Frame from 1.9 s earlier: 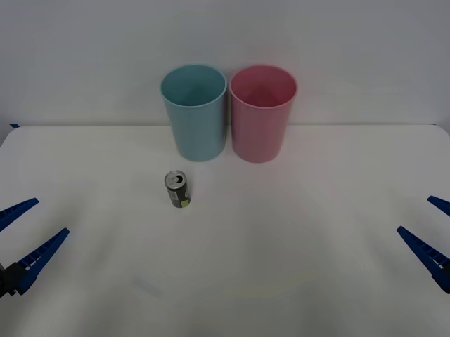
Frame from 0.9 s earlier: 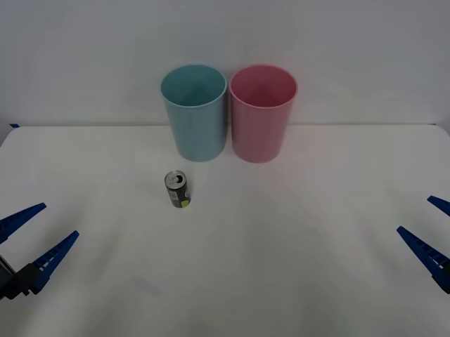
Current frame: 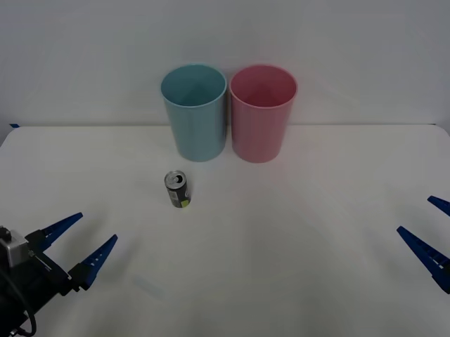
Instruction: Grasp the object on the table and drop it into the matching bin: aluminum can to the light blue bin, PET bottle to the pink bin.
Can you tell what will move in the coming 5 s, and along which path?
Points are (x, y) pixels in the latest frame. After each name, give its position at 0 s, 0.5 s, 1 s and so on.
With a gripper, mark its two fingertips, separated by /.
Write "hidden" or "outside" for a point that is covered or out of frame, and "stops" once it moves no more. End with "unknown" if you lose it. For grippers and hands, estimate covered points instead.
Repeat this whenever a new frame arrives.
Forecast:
black aluminum soda can: (178, 189) (178, 189) (178, 189) (178, 189) (178, 189) (178, 189) (177, 188) (175, 187) (169, 182) (142, 162) (122, 140)
robot's left gripper: (114, 236)/(82, 216) (134, 228)/(101, 209) (151, 219)/(119, 201) (171, 209)/(139, 192) (186, 200)/(155, 184) (195, 193)/(165, 179) (197, 191)/(170, 177) (185, 185)/(181, 183) (180, 179)/(178, 178) (156, 160)/(154, 159) (126, 136)/(124, 135)

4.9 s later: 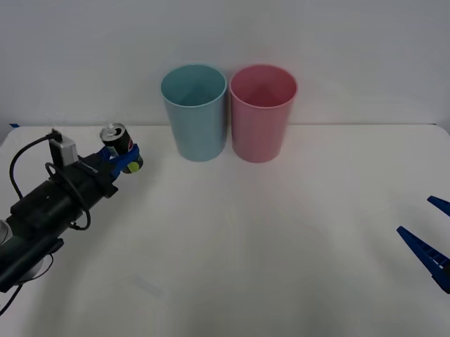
black aluminum soda can: (122, 148) (125, 117) (127, 86) (138, 58) (163, 41) (175, 35) (186, 69) (196, 113) hidden hidden hidden
robot's left gripper: (134, 144)/(132, 143) (111, 115)/(109, 114) (123, 77)/(121, 77) (148, 53)/(146, 53) (173, 37)/(170, 36) (188, 30)/(185, 30) (196, 32)/(177, 28) (199, 35)/(166, 30) (176, 45)/(144, 40) (140, 72)/(108, 63) (96, 115)/(63, 98)

